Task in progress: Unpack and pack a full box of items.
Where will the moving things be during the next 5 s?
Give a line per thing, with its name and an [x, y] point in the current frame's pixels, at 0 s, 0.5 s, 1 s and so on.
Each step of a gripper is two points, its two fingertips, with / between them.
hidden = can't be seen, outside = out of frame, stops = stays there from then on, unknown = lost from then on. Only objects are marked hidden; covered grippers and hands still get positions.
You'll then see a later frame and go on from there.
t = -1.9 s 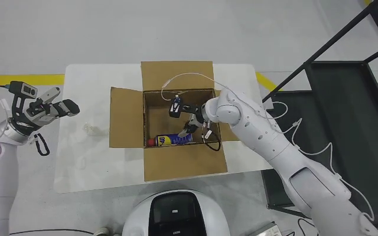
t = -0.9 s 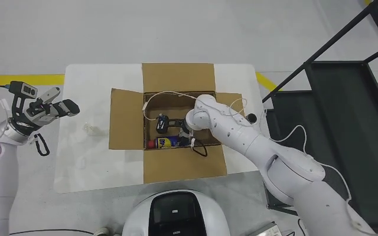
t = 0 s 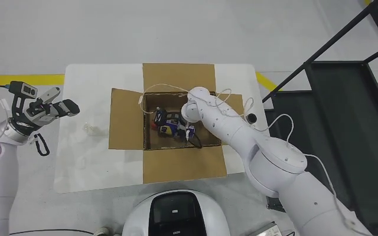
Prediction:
blue spray can with red cap: [173, 129] [171, 119] [193, 114] [214, 109] [229, 116] [243, 118] [256, 126] [263, 137] [269, 149] [266, 152] [265, 152]
robot's right gripper: [175, 138]/[178, 126] [175, 130]/[177, 117] [179, 129]/[182, 114] [209, 125]/[215, 107] [220, 130]/[229, 113] [227, 122]/[238, 107] [256, 144]/[268, 133] [255, 144]/[267, 133] [256, 153]/[266, 144] [253, 155]/[264, 147] [254, 152]/[266, 145]

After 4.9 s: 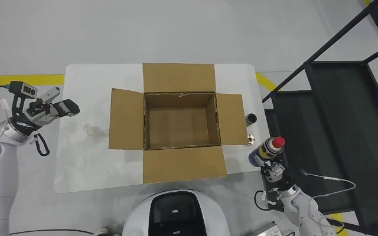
blue spray can with red cap: [266, 152] [262, 153] [262, 150] [261, 148] [260, 152] [259, 152] [260, 152] [267, 148] [274, 144] [273, 133] [264, 119]
robot's right gripper: [253, 155]/[264, 147] [250, 156]/[261, 148] [251, 153]/[262, 147] [249, 149]/[261, 144] [245, 155]/[264, 148] [247, 169]/[268, 159] [248, 156]/[270, 149] [248, 152]/[261, 147] [255, 151]/[266, 146] [262, 131]/[277, 126] [248, 120]/[263, 113]

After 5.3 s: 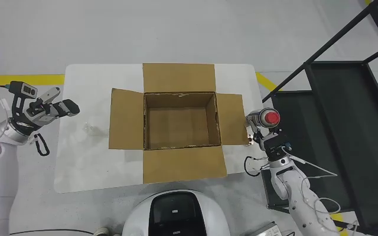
blue spray can with red cap: [263, 119] [239, 120] [215, 122] [198, 125] [192, 129] [186, 132] [184, 135] [186, 137] [188, 140] stops
robot's right gripper: [248, 120]/[263, 113] [225, 124]/[237, 112] [203, 133]/[209, 118] [203, 133]/[209, 117] [197, 135]/[197, 119] [189, 140]/[188, 125] [194, 144]/[193, 131] [194, 148]/[191, 122] [186, 142]/[188, 109] [208, 139]/[220, 101] [223, 149]/[239, 113]

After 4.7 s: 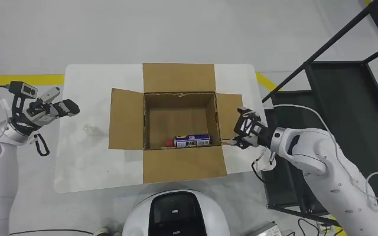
round silver metal flange: hidden hidden hidden [250, 140] [250, 140] [250, 140] [253, 139] [258, 131] [245, 118] [229, 113] [214, 113]
robot's right gripper: [221, 145]/[237, 109] [223, 149]/[239, 113] [243, 152]/[263, 129] [239, 162]/[258, 143] [239, 149]/[259, 136] [237, 146]/[258, 135] [244, 141]/[251, 137] [256, 133]/[264, 128] [234, 123]/[241, 113] [221, 120]/[227, 110] [208, 120]/[213, 109]

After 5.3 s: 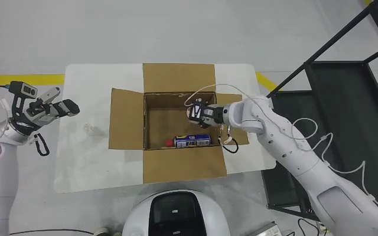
round silver metal flange: [193, 113] [189, 120] stops
short dark metal tube: hidden hidden hidden hidden hidden hidden [250, 119] [250, 119] [250, 119] [250, 119] [251, 110]
robot's right gripper: [189, 122]/[191, 111] [188, 126]/[189, 116] [187, 126]/[188, 117] [187, 132]/[190, 105] [192, 129]/[196, 95] [234, 119]/[255, 92] [238, 119]/[261, 93] [249, 118]/[272, 106] [242, 121]/[263, 111] [240, 121]/[259, 112] [243, 113]/[250, 109]

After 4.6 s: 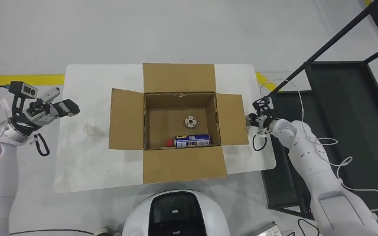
short dark metal tube: [250, 119] [251, 108] [230, 102] [201, 100] [192, 107] [177, 121] [170, 122] stops
robot's left gripper: [79, 103]/[55, 89] [79, 103]/[55, 89] [79, 103]/[55, 89] [79, 103]/[55, 89] [79, 103]/[55, 89] [79, 103]/[55, 89] [79, 103]/[55, 89] [79, 103]/[55, 89] [80, 104]/[58, 89] [104, 112]/[90, 98] [121, 103]/[106, 84]
robot's right gripper: [241, 119]/[256, 112] [243, 110]/[251, 106] [237, 88]/[246, 80] [186, 111]/[191, 100] [186, 112]/[190, 100] [171, 124]/[174, 113] [165, 126]/[167, 115] [164, 128]/[168, 106] [165, 130]/[167, 97] [183, 137]/[186, 105] [188, 136]/[190, 105]

